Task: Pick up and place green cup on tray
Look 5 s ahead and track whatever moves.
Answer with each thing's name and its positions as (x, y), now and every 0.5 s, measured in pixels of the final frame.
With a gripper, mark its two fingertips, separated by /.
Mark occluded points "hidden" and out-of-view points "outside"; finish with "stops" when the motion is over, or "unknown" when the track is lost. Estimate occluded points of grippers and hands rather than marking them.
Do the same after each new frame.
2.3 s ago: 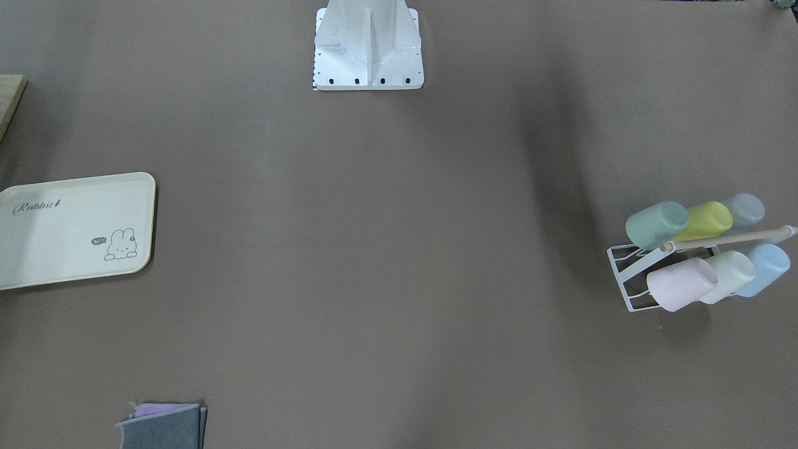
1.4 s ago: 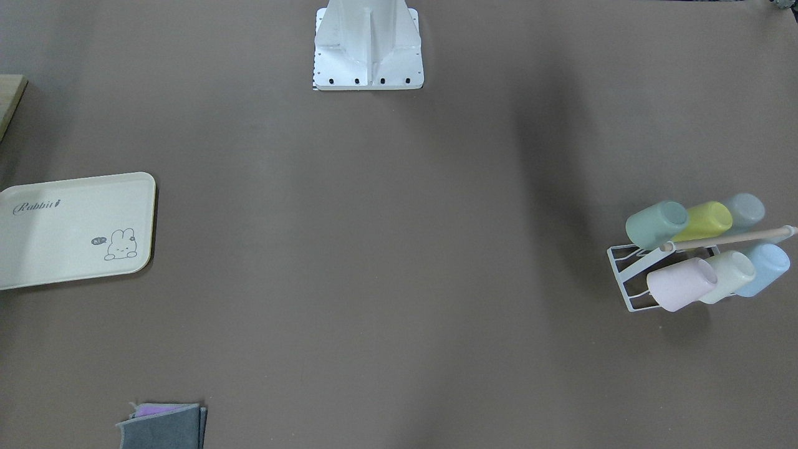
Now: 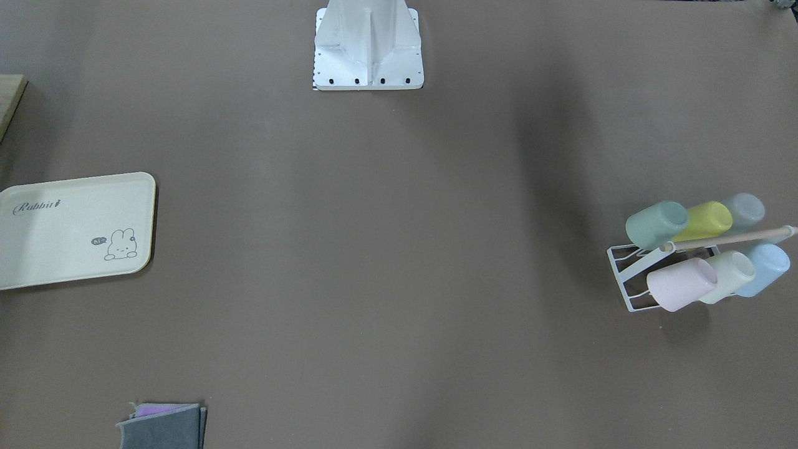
white rabbit tray: (72, 231) (72, 231) (72, 231) (72, 231) (72, 231) (78, 233) (85, 236) (105, 238) (209, 235) (288, 226) (335, 208)
robot's left gripper: outside outside outside outside outside/(770, 119) outside/(743, 125) outside/(751, 131) (791, 155)/(749, 133) (748, 155)/(722, 133) (702, 150)/(692, 127) (652, 159)/(656, 132)
robot's right gripper: outside outside outside outside (11, 235)/outside (13, 234)/outside (2, 235)/outside (22, 233)/(19, 233) (114, 241)/(112, 242) (240, 212)/(238, 212) (296, 195)/(294, 195)

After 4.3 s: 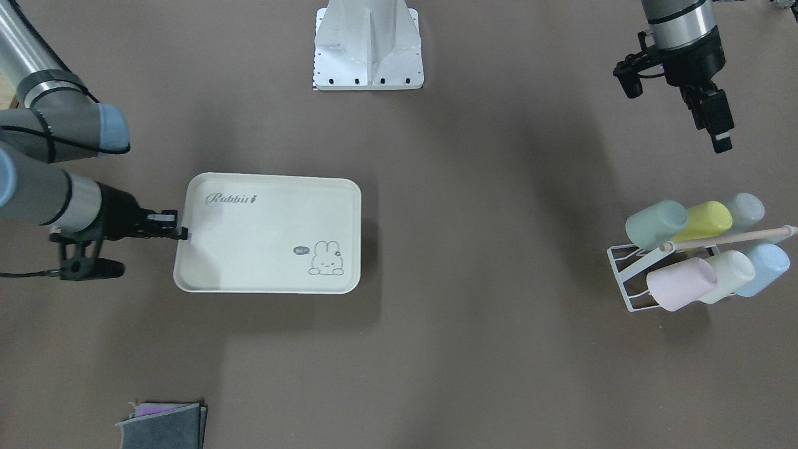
white rabbit tray: (268, 233) (315, 216) (362, 198) (379, 190) stops
robot's left gripper: (723, 151)/(706, 129) (667, 154)/(667, 128) (651, 168)/(659, 140) (660, 181)/(674, 153) (649, 194)/(668, 166) (642, 207)/(663, 178) (639, 217)/(662, 189) (636, 226)/(660, 199) (638, 231)/(661, 206) stops
robot's right gripper: (190, 226)/(188, 226) (282, 199)/(280, 199) (303, 192)/(301, 192) (310, 188)/(307, 188) (295, 195)/(269, 200) (189, 223)/(149, 223) (27, 206)/outside outside outside outside outside

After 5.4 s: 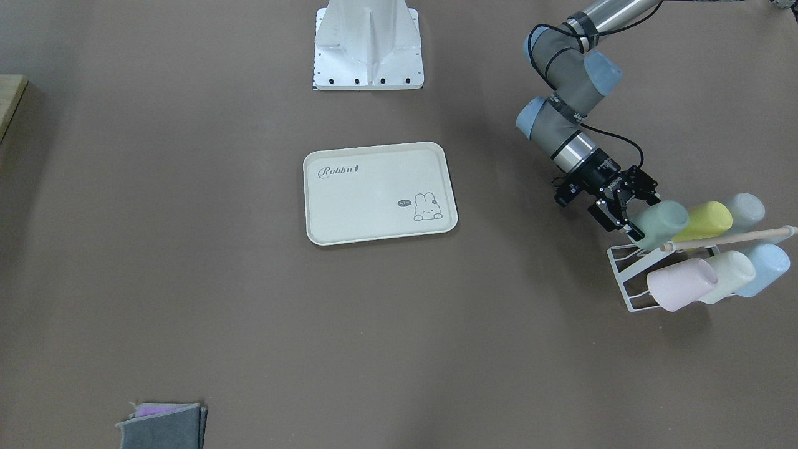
green cup: (657, 224) (658, 224) (658, 222) (670, 207) (682, 192) (643, 184) (594, 178) (535, 190) (480, 191) (432, 167) (384, 142)
robot's left gripper: (642, 237)/(665, 213) (645, 237)/(664, 216) (646, 234)/(663, 216) (657, 220)/(674, 202) (665, 205)/(683, 188) (635, 196)/(653, 182) (576, 186)/(589, 178) (531, 192)/(541, 188) (464, 194)/(469, 191) (398, 161)/(399, 151) (367, 144)/(363, 126)

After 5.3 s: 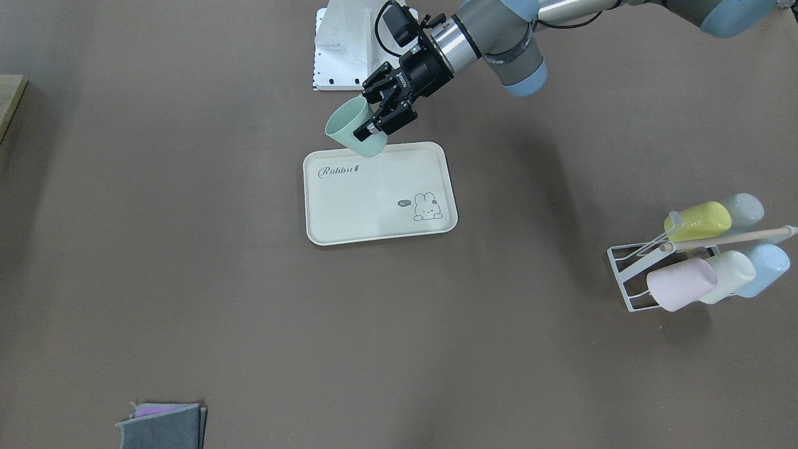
green cup: (357, 128) (357, 137) (361, 150) (366, 161) (368, 167) (370, 171) (374, 173) (381, 175) stops
robot's left gripper: (357, 135)/(352, 115) (354, 141)/(347, 118) (367, 160)/(358, 136) (370, 171)/(359, 146) (373, 178)/(363, 152) (375, 183)/(365, 158) (376, 185)/(366, 160) (382, 190)/(368, 157) (386, 191)/(370, 156) (374, 180)/(359, 144) (368, 184)/(351, 150)

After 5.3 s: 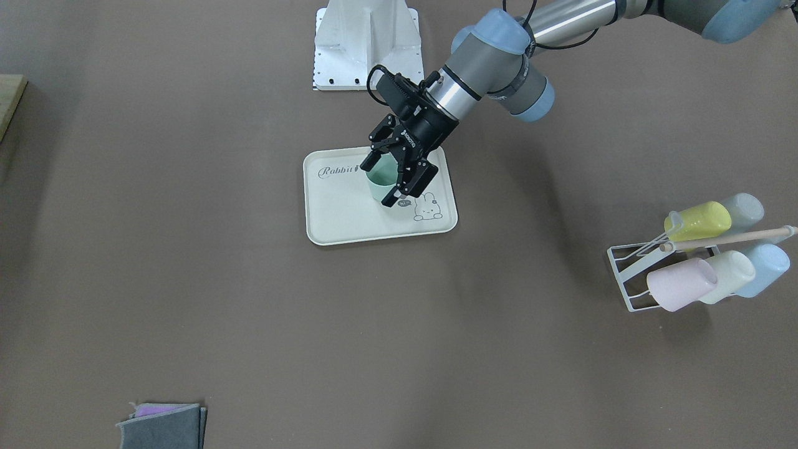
robot's left gripper: (386, 202)/(367, 171) (442, 232)/(420, 205) (506, 254)/(477, 237) (539, 262)/(503, 239) (636, 268)/(586, 237) (786, 233)/(725, 208) outside/(787, 156) outside/(794, 134) outside outside outside

